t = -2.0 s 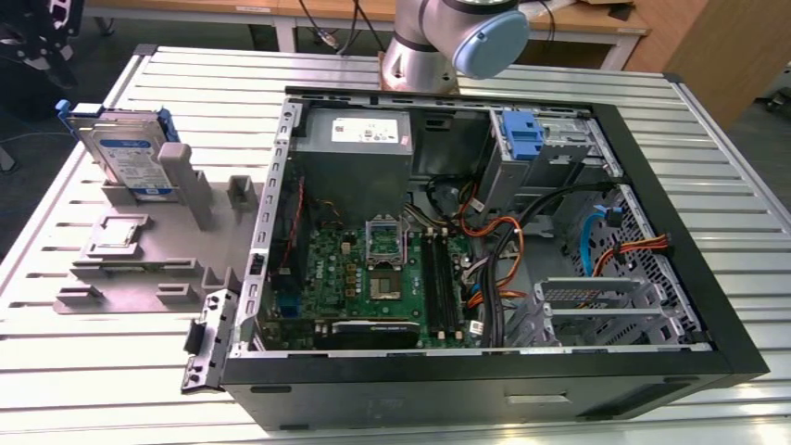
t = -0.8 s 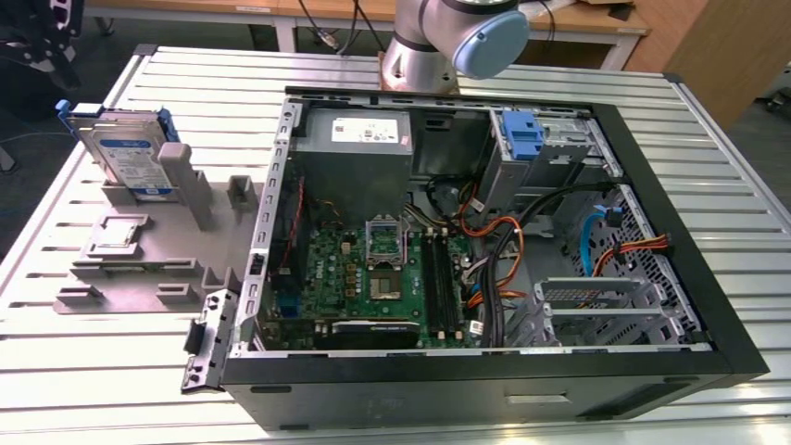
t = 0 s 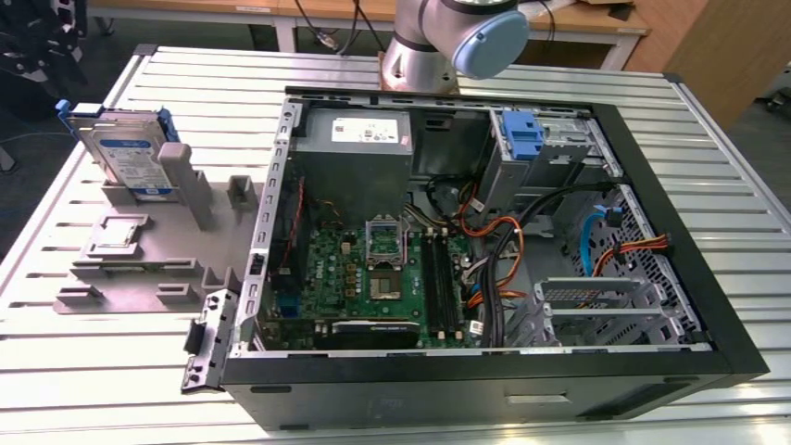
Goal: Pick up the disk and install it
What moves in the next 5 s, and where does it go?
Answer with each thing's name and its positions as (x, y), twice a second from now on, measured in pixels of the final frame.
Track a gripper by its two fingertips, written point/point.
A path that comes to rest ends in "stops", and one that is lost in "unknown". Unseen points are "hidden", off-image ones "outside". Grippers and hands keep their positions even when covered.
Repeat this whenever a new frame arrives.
gripper: (78, 87)/(67, 94) (86, 83)/(61, 104) (88, 89)/(66, 109) (89, 92)/(69, 113) (89, 95)/(72, 117) (89, 95)/(73, 116) (89, 95)/(74, 116) (89, 96)/(75, 117) (89, 96)/(75, 118) (90, 93)/(72, 121) (90, 95)/(72, 124)

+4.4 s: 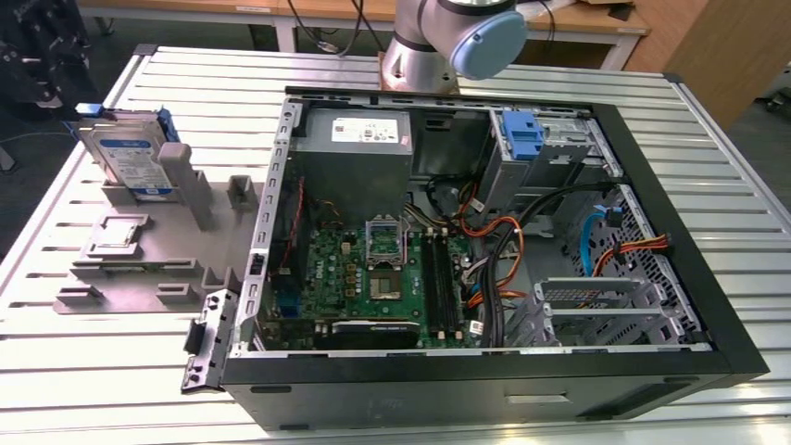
gripper: (89, 95)/(73, 120) (90, 95)/(72, 123) (92, 98)/(75, 127) (95, 104)/(78, 132) (98, 108)/(81, 136) (100, 111)/(84, 140) (101, 113)/(85, 141) stops

